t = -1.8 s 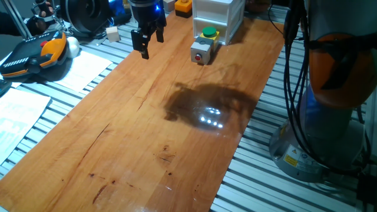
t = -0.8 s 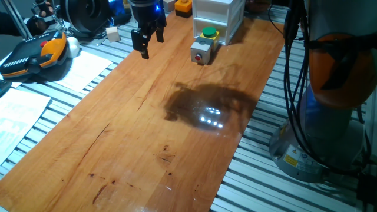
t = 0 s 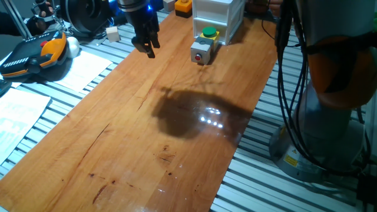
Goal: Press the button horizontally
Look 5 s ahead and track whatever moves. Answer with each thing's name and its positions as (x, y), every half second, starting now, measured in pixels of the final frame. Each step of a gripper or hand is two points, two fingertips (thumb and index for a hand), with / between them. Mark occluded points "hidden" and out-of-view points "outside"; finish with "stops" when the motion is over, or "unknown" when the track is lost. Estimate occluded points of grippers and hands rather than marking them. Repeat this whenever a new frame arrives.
human hand on the left: (42, 21)/(51, 8) (42, 21)/(51, 8) (42, 21)/(50, 8) (38, 17)/(45, 8) outside outside (33, 8)/(38, 3) (38, 8)/(43, 3) (43, 8)/(49, 2) (36, 7)/(41, 2) outside
gripper: (151, 55)/(157, 45) (153, 52)/(155, 49) (154, 50)/(154, 50) (154, 51)/(154, 51) (154, 51)/(154, 51) (155, 51)/(155, 51) (163, 52)/(163, 52) (172, 57)/(172, 57) (180, 61)/(180, 61) (182, 58)/(182, 58) (183, 58)/(183, 58)

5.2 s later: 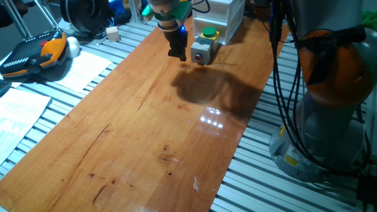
human hand on the right: outside (259, 14)/(253, 9) outside (259, 2)/(257, 6) (255, 2)/(253, 5) (253, 2)/(252, 5) stops
gripper: (183, 58)/(183, 58) (186, 59)/(186, 59) (191, 60)/(191, 60) (195, 59)/(195, 59) (196, 57)/(196, 57) (196, 57)/(196, 57) (197, 57)/(197, 57) (198, 55)/(198, 55) (197, 56)/(197, 56) (194, 60)/(194, 60) (187, 60)/(187, 60)

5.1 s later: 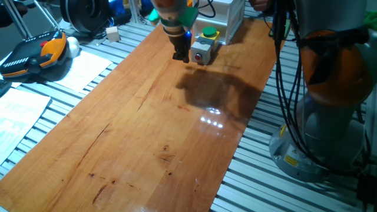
human hand on the right: (252, 2)/(251, 5) (252, 2)/(253, 6) (251, 1)/(253, 3) outside (247, 1)/(249, 5) (247, 1)/(250, 5) (272, 14)/(268, 20) (279, 18)/(274, 24) outside (248, 16)/(249, 25) (218, 18)/(208, 24)

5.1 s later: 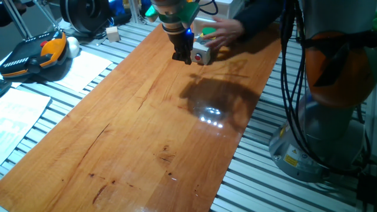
grey box with red button: (202, 51) (203, 51) (219, 53) (241, 53) (246, 52) stops
yellow box with green button: (209, 38) (208, 39) (208, 39) (208, 39) (207, 41) (204, 45) (201, 51) stops
human hand on the right: (212, 18)/(200, 24) (203, 26)/(196, 39) (213, 34)/(210, 45) (219, 38)/(220, 47) (203, 31)/(202, 42) (197, 36)/(199, 47) (196, 42)/(199, 52) (203, 37)/(206, 45) (234, 13)/(235, 18) (256, 2)/(256, 6) (265, 1)/(267, 7)

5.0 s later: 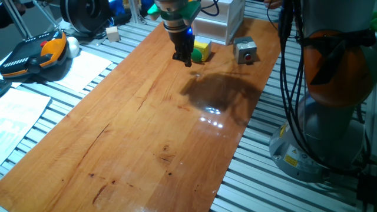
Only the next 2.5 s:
human hand on the right: (265, 1)/(267, 7) (257, 1)/(257, 8) (249, 1)/(247, 8) (231, 15)/(229, 22) (214, 29)/(211, 36) (203, 37)/(200, 45)

